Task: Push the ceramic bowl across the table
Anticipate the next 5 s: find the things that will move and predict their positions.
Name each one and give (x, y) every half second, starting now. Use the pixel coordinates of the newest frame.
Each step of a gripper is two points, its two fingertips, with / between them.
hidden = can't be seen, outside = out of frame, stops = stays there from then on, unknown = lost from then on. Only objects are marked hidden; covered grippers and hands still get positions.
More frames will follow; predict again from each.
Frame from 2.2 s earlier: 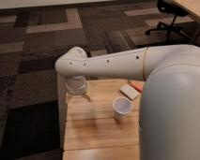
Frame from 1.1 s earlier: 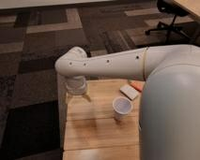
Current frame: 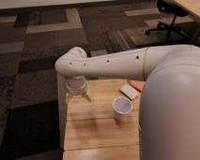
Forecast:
robot's right gripper: (69, 105)/(88, 103) (69, 105)/(88, 103) (69, 105)/(88, 103) (69, 105)/(88, 103) (69, 105)/(89, 103) (75, 103)/(94, 102) (88, 97)/(107, 97) (100, 92)/(119, 92) (106, 90)/(125, 91) (108, 89)/(128, 91) (120, 89)/(139, 93)

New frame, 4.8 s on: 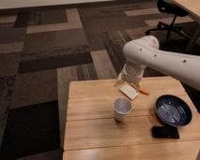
dark blue ceramic bowl: (173, 111) (173, 111) (173, 111) (173, 111) (173, 111) (177, 111) (187, 114) (193, 115) stops
robot's right gripper: (116, 88)/(135, 92) (126, 93)/(144, 98) (130, 99)/(148, 103) (128, 100)/(145, 103) (128, 100)/(145, 103) (132, 102)/(148, 106) (159, 105)/(180, 111) (168, 110)/(191, 117) (168, 110)/(191, 117) (157, 106)/(179, 111) (144, 106)/(163, 109)

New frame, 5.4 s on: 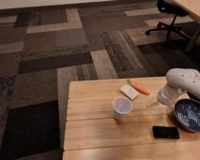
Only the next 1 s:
robot's right gripper: (146, 108)/(164, 112) (165, 112)/(185, 117) (181, 113)/outside

